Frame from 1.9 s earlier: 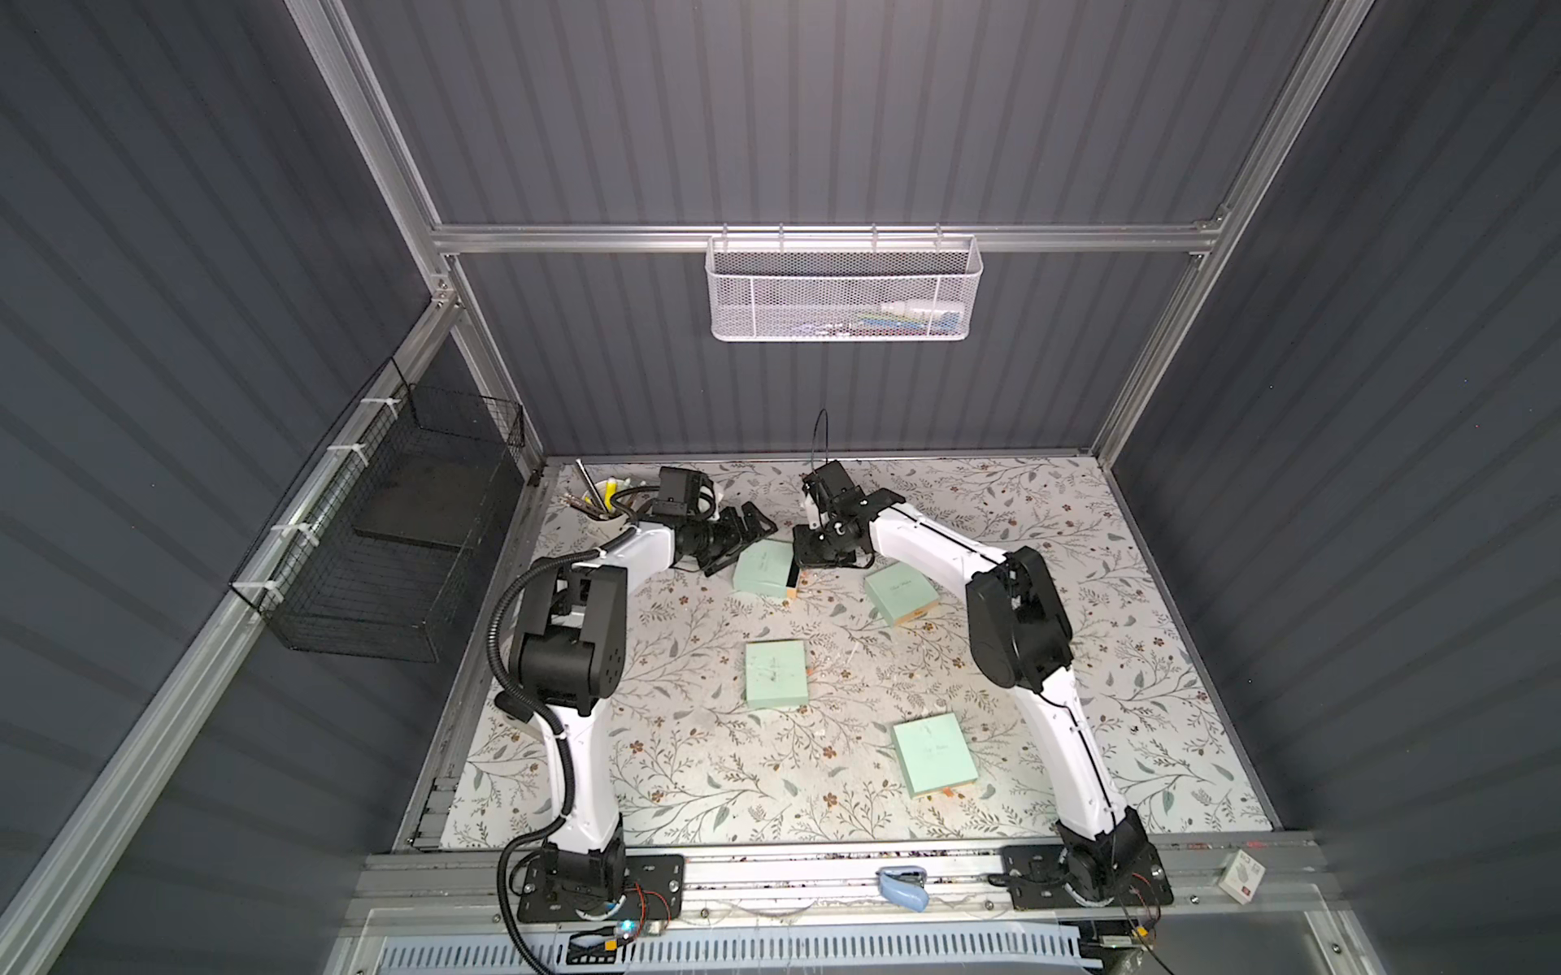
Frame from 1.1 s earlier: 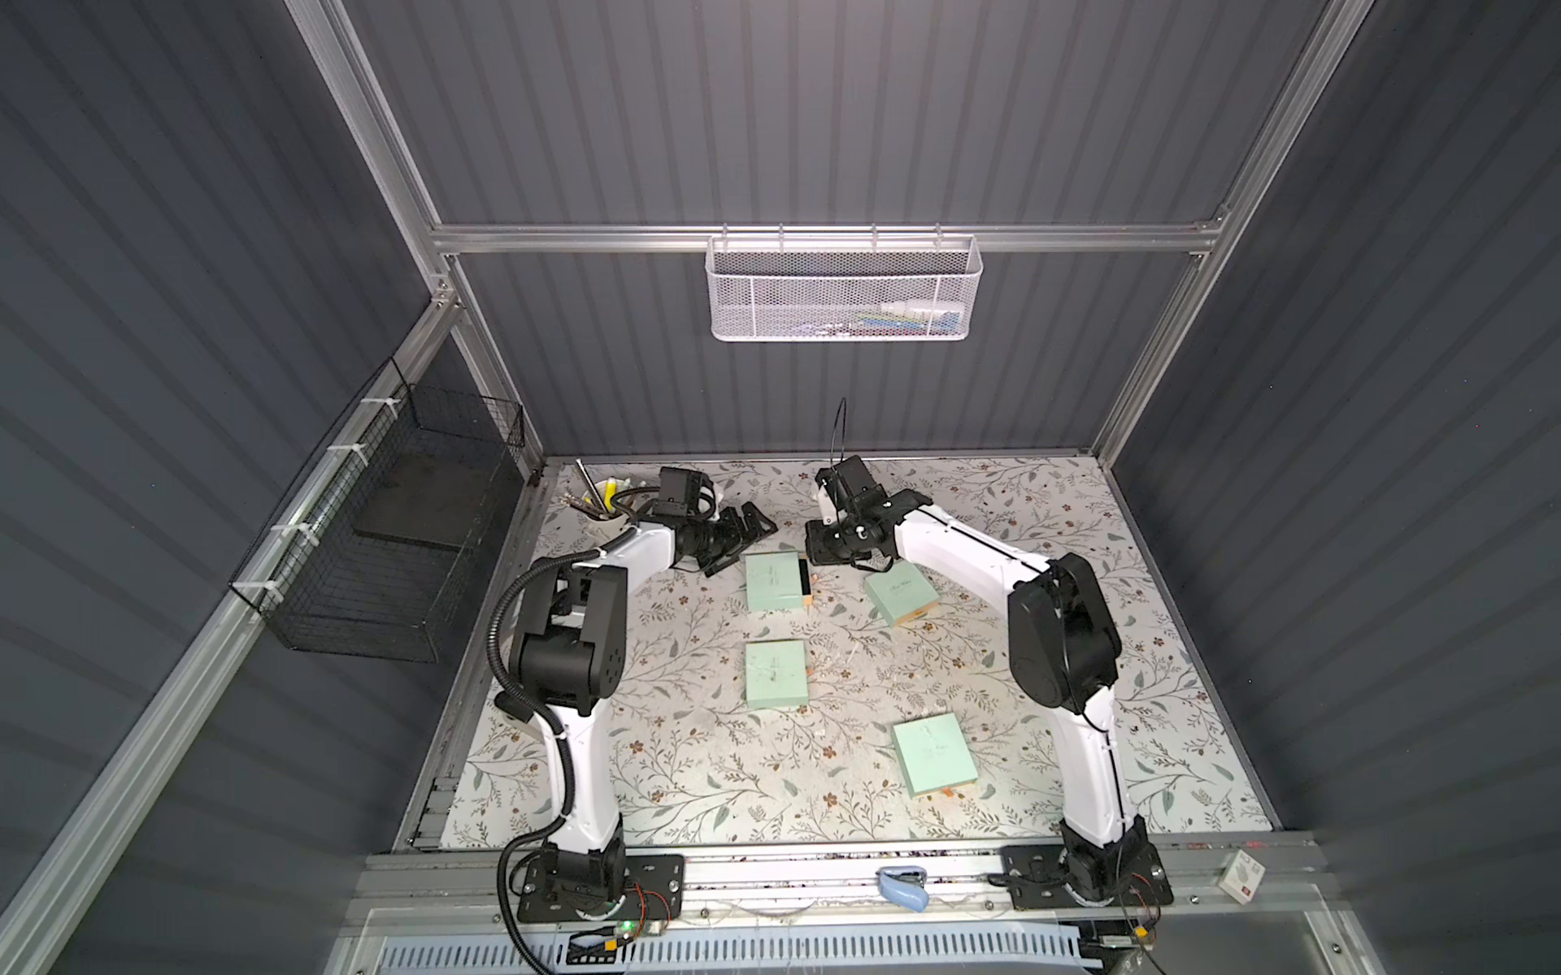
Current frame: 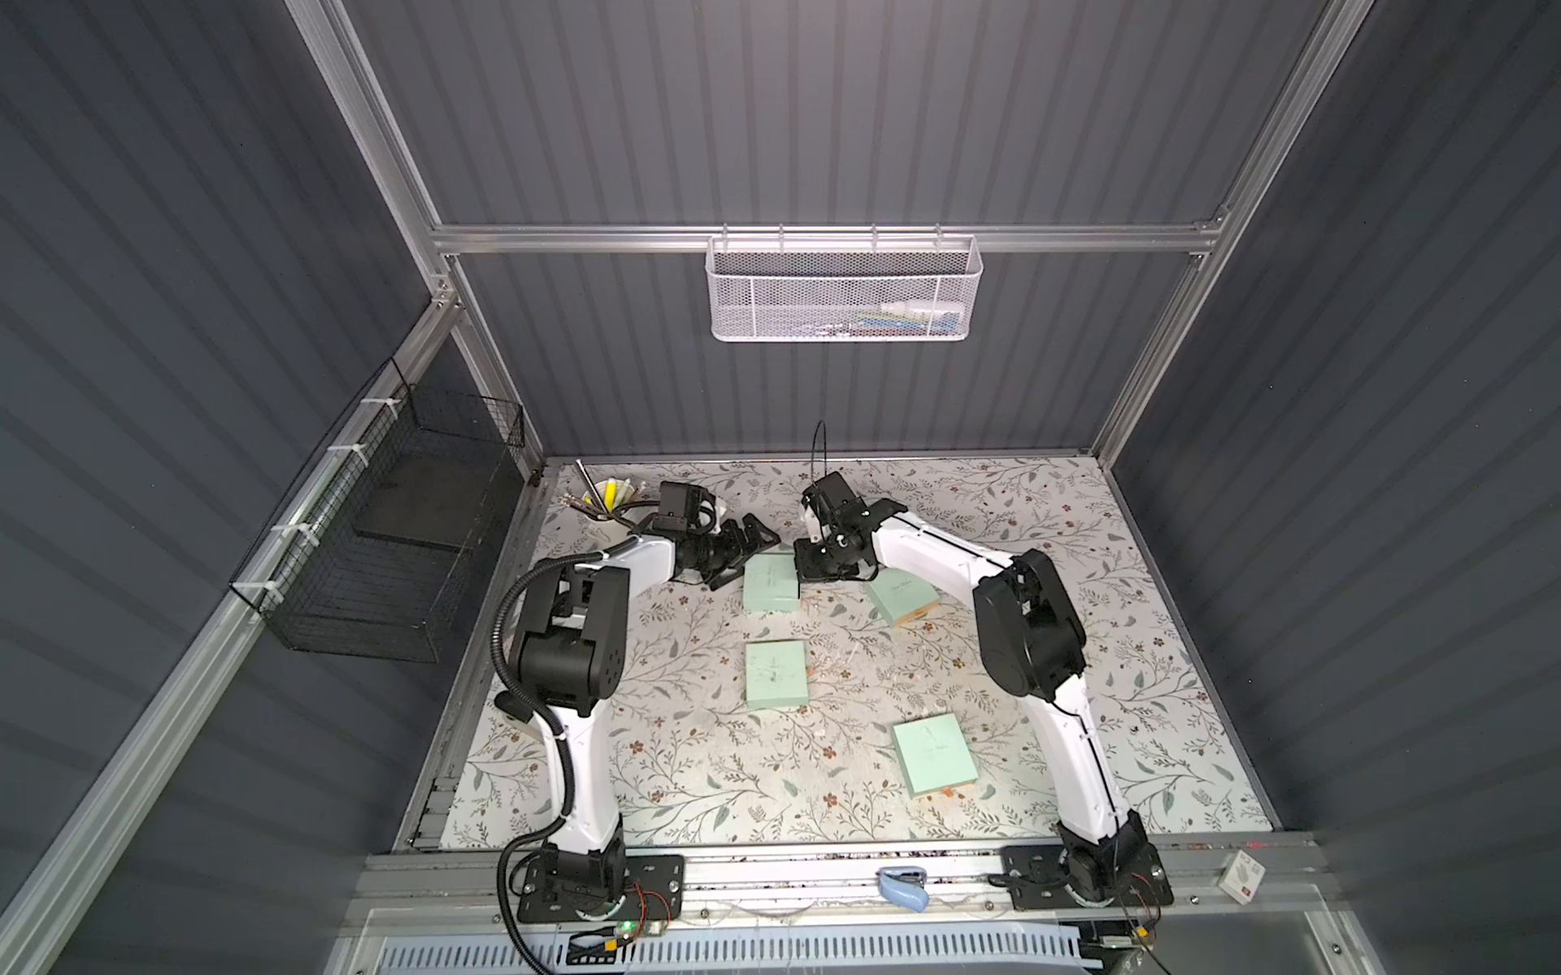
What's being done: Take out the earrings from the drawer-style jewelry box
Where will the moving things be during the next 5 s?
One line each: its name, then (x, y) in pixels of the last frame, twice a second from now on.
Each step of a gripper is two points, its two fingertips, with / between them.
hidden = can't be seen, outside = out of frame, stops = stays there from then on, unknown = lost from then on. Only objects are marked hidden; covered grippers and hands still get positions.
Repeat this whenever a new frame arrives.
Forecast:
robot's left gripper: (747, 569)/(780, 540) (743, 569)/(776, 539) (738, 568)/(772, 538) (737, 572)/(772, 542) (739, 571)/(773, 541) (740, 569)/(773, 540) (740, 578)/(773, 548) (738, 586)/(771, 555) (734, 554)/(772, 526) (846, 605)/(893, 592) (864, 592)/(908, 575)
robot's right gripper: (798, 574)/(801, 574) (790, 572)/(794, 572) (787, 573)/(795, 572) (800, 569)/(804, 569) (795, 580)/(797, 580) (788, 579)/(790, 580) (793, 580)/(795, 580) (798, 572)/(801, 573) (851, 541)/(865, 542) (914, 580)/(944, 597) (904, 572)/(935, 596)

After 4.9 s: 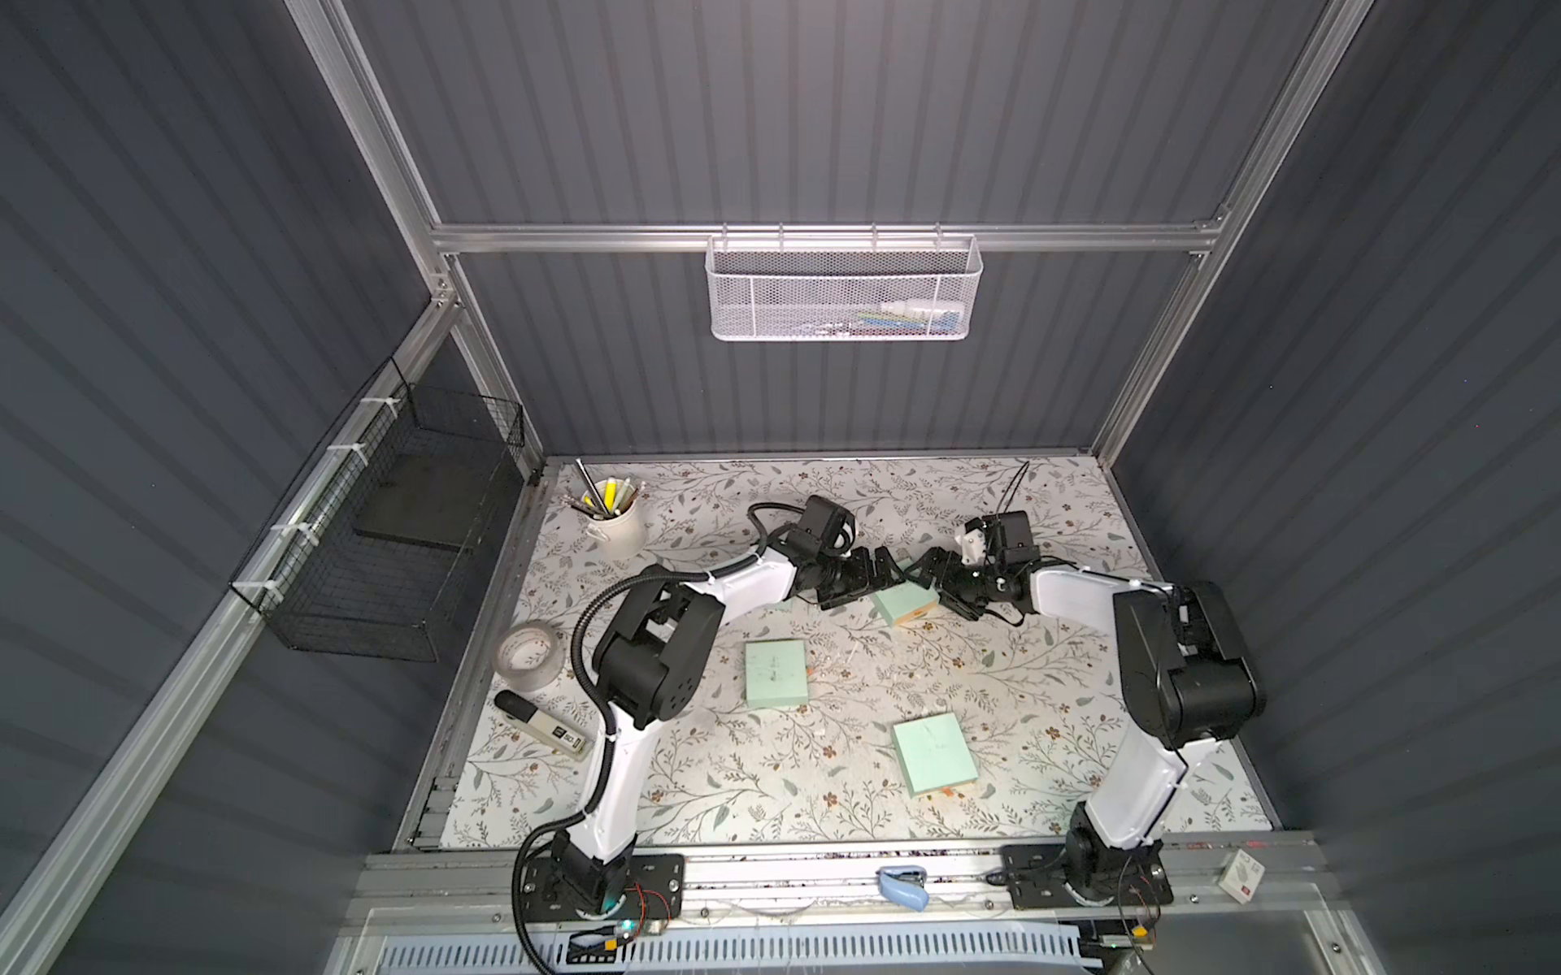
robot's left gripper: (860, 596)/(904, 580) (875, 583)/(917, 564) (893, 576)/(930, 554) (863, 552)/(902, 527) (862, 601)/(905, 578) (877, 617)/(917, 591) (895, 596)/(932, 569) (877, 606)/(906, 585) (880, 617)/(896, 605) (889, 609)/(897, 602) (895, 599)/(901, 594)
robot's right gripper: (903, 575)/(934, 597) (903, 592)/(929, 618) (893, 608)/(918, 633) (912, 599)/(945, 624) (929, 566)/(957, 600) (930, 559)/(957, 593) (938, 574)/(969, 607) (923, 555)/(955, 580) (908, 564)/(927, 578) stops

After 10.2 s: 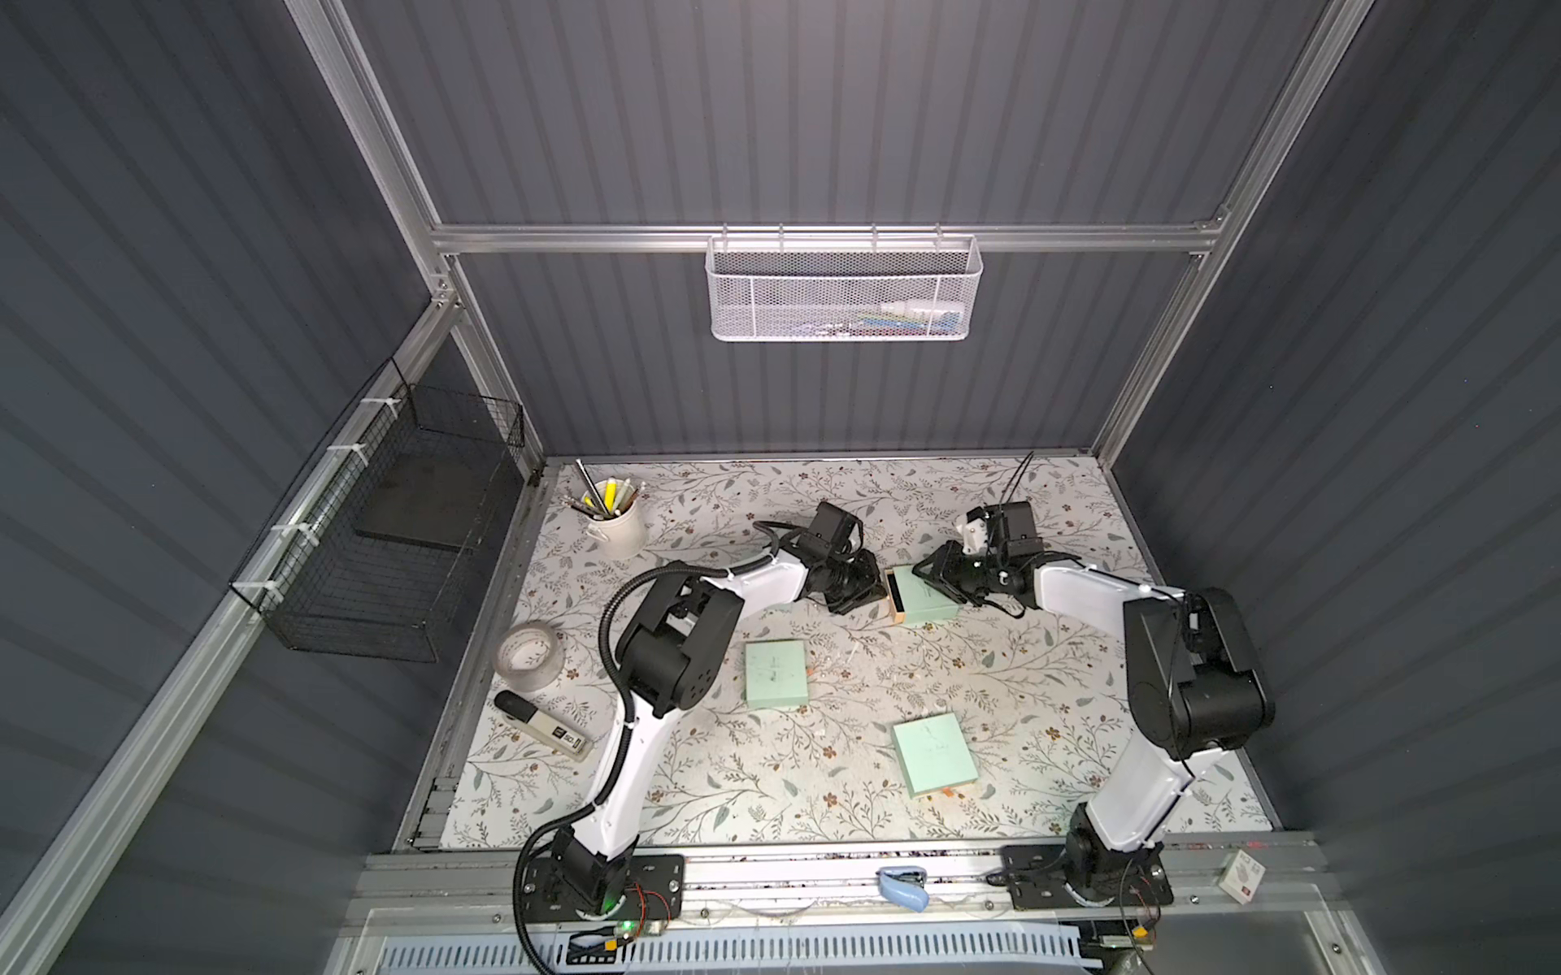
robot's right gripper: (913, 570)/(925, 579) (926, 583)/(928, 584) (929, 581)/(931, 583) (932, 580)/(933, 581) (934, 579)/(935, 580) (944, 571)/(946, 572) (890, 582)/(893, 583) (891, 595)/(893, 596) (888, 597)/(891, 598) (894, 597)/(896, 597) (901, 590)/(906, 591)

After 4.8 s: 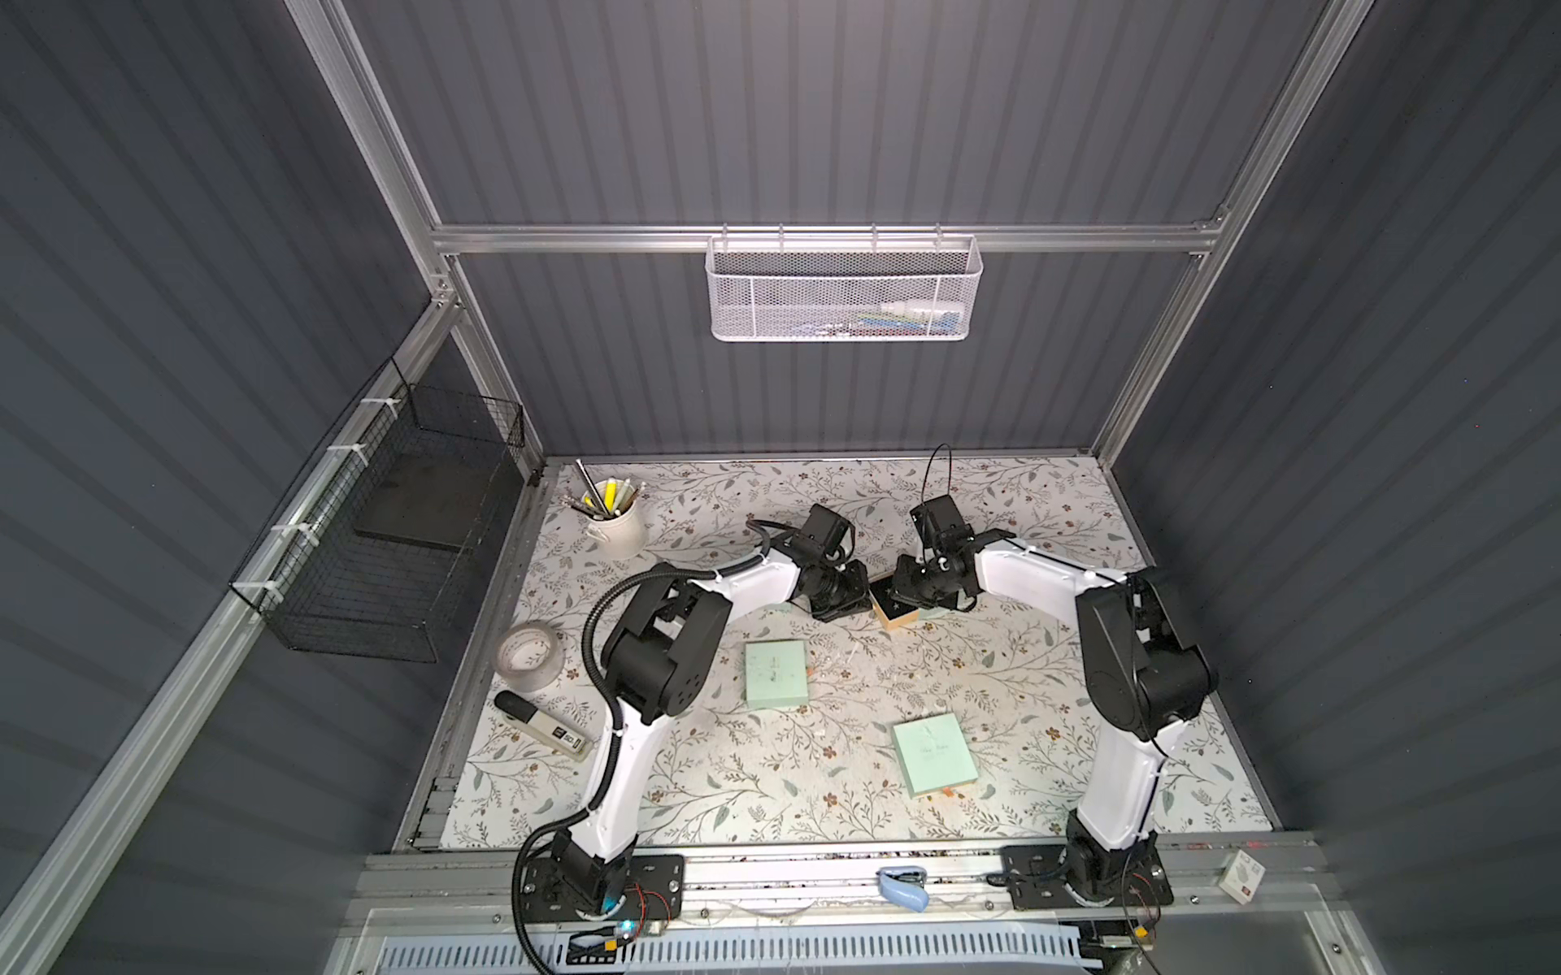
robot's left gripper: (870, 607)/(872, 606) (878, 597)/(882, 595) (885, 592)/(888, 590) (887, 581)/(891, 579) (842, 576)/(874, 562) (827, 590)/(869, 576) stops

